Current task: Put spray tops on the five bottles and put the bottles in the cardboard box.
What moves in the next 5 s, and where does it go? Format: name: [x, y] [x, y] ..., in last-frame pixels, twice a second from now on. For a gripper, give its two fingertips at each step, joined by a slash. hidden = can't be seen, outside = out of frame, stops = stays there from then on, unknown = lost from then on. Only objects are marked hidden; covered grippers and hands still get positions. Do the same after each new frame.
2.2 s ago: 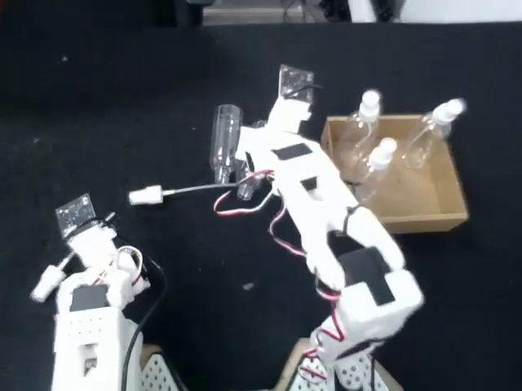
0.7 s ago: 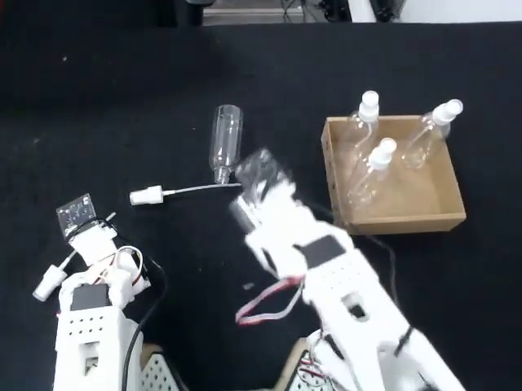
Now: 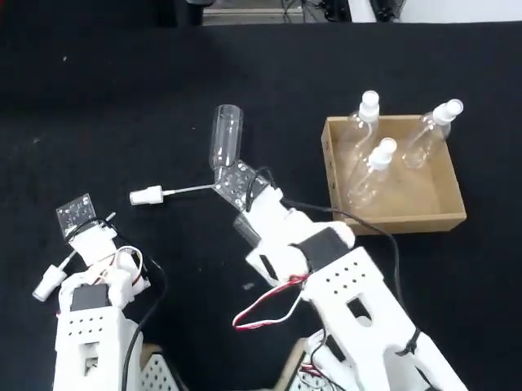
clear plastic bottle: [255, 221] [264, 242] [274, 264] [261, 278] [256, 274] [250, 262] [243, 261] [237, 261] [253, 254] [253, 268] [244, 249]
left gripper: [117, 270]/[126, 266] [117, 270]/[126, 266] [117, 270]/[126, 266] [117, 270]/[126, 266] [117, 270]/[126, 266] [117, 270]/[126, 266] [117, 270]/[126, 266] [117, 270]/[126, 266] [117, 270]/[126, 266] [117, 270]/[126, 266] [106, 256]/[116, 253]
right gripper: [238, 224]/[266, 205] [247, 244]/[276, 228] [256, 265]/[285, 252] [244, 275]/[274, 267] [241, 266]/[272, 268] [238, 250]/[266, 265] [232, 262]/[254, 255] [226, 274]/[241, 244] [239, 265]/[263, 244] [237, 276]/[261, 257] [228, 255]/[254, 236]

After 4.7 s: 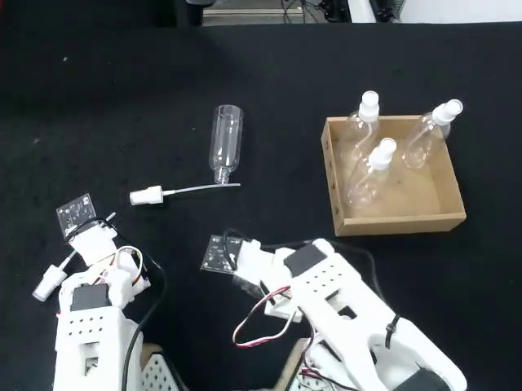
clear plastic bottle: [253, 274] [238, 232] [230, 207] [230, 207] [229, 208] [229, 208] [229, 208] [229, 208] [229, 208] [229, 208] [232, 211]
white spray top with tube: [172, 192] [172, 192] [172, 192] [172, 192] [172, 192] [172, 192] [171, 199] [165, 230] [158, 247] [158, 248] [153, 244]
left gripper: [117, 270]/[126, 266] [99, 246]/[109, 243] [87, 210]/[101, 205] [100, 184]/[124, 167] [129, 198]/[157, 166] [140, 203]/[159, 172] [139, 204]/[146, 189] [135, 216]/[151, 203] [136, 225]/[157, 216] [135, 232]/[161, 221] [135, 220]/[158, 212]
right gripper: [236, 281]/[261, 261] [223, 238]/[249, 219] [215, 211]/[242, 193] stops

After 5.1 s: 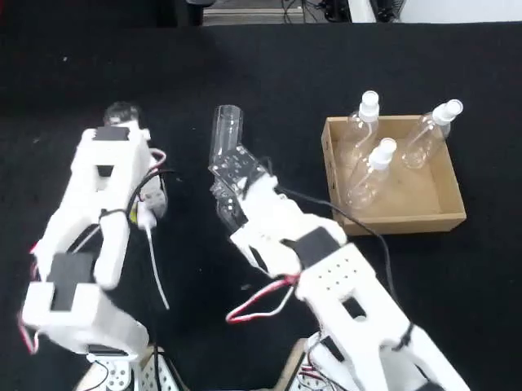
clear plastic bottle: [233, 212] [243, 212] [247, 212] [250, 214] stops
white spray top with tube: [151, 243] [141, 193] [154, 123] [207, 90] [220, 95] [213, 94] [212, 102] [228, 133] [239, 170] [241, 185] [242, 184]
left gripper: [135, 218]/[157, 210] [124, 147]/[146, 138] [135, 92]/[165, 84] [187, 57]/[224, 56] [200, 60]/[238, 60] [194, 59]/[231, 59] [194, 68]/[229, 69] [212, 101]/[248, 105] [200, 111]/[248, 116] [204, 123]/[255, 133] [207, 130]/[257, 141]
right gripper: [218, 213]/[246, 195] [225, 219]/[257, 198] [225, 218]/[262, 195] [226, 219]/[265, 195] stops

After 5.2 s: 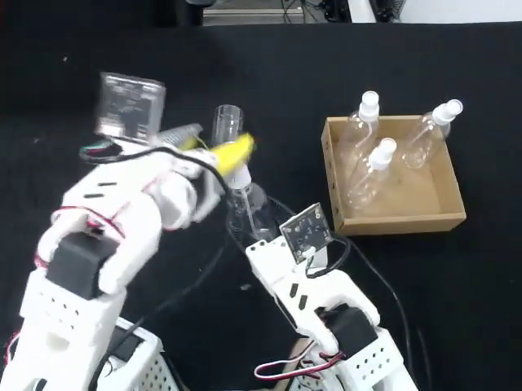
clear plastic bottle: [251, 213] [251, 213] [253, 214] [260, 212] [251, 196] [231, 177] [210, 173] [194, 179] [186, 175] [185, 178] [180, 177]
white spray top with tube: [242, 184] [242, 184] [245, 189] [254, 184] [252, 175] [227, 155] [201, 149] [184, 157] [176, 154] [178, 160] [172, 159]
left gripper: [200, 127]/[250, 137] [181, 119]/[228, 124] [178, 122]/[228, 129] [128, 144]/[155, 132] [124, 167]/[145, 151] [108, 177]/[136, 159] [90, 181]/[122, 160] [80, 186]/[109, 161] [76, 188]/[104, 161] [75, 189]/[104, 161] [68, 192]/[93, 163]
right gripper: [227, 218]/[268, 196] [227, 218]/[268, 196] [227, 218]/[268, 196] [234, 214]/[277, 193] [222, 194]/[271, 175] [203, 176]/[249, 155] [188, 176]/[227, 153] [175, 185]/[209, 161] [166, 179]/[199, 155] [163, 179]/[194, 155] [158, 179]/[189, 156]

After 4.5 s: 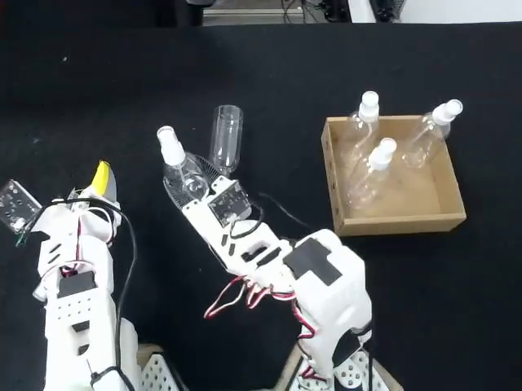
clear plastic bottle: [185, 178] [180, 177] [175, 176] [170, 176] [177, 174] [176, 174] [176, 174] [176, 174] [169, 177] [187, 178] [271, 167]
white spray top with tube: [178, 160] [172, 159] [166, 158] [162, 157] [172, 156] [170, 157] [172, 158] [172, 158] [160, 165] [179, 162] [269, 140]
left gripper: [75, 189]/[104, 161] [68, 192]/[93, 163] [61, 195]/[83, 164] [55, 198]/[75, 165] stops
right gripper: [163, 179]/[194, 155] [158, 179]/[189, 156] [153, 180]/[184, 157] [149, 180]/[180, 158] [153, 176]/[188, 154] [153, 176]/[187, 153] [150, 166]/[197, 137] [143, 171]/[192, 138] [140, 174]/[170, 150] [158, 171]/[190, 149] [244, 156]/[290, 134]

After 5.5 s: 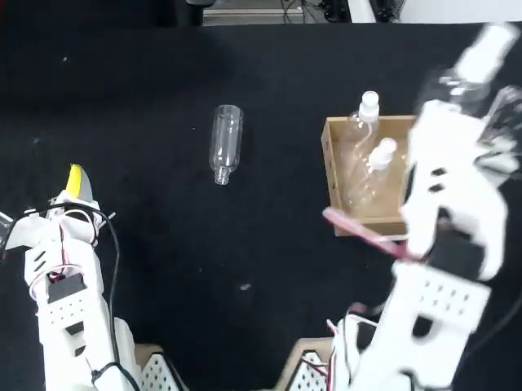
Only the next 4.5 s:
clear plastic bottle: [450, 99] [492, 143] [460, 154] [441, 162] [436, 162] [431, 161] [432, 159] [433, 158] [436, 157] [440, 160]
white spray top with tube: [472, 72] [510, 121] [479, 133] [460, 142] [451, 144] [448, 145] [448, 142] [448, 141] [452, 139] [458, 143]
clear bottle with white spray top: hidden [431, 135] [431, 135] [431, 135] [431, 135] [431, 133] [430, 130] [430, 129] [429, 125] [431, 125]
right gripper: [422, 88]/[474, 92] [471, 122]/[513, 143] [443, 133]/[482, 150] [429, 137]/[465, 156] [424, 139]/[458, 158] [422, 138]/[454, 157] [424, 136]/[455, 155] [425, 135]/[456, 154] [426, 132]/[461, 150] [424, 134]/[469, 152]

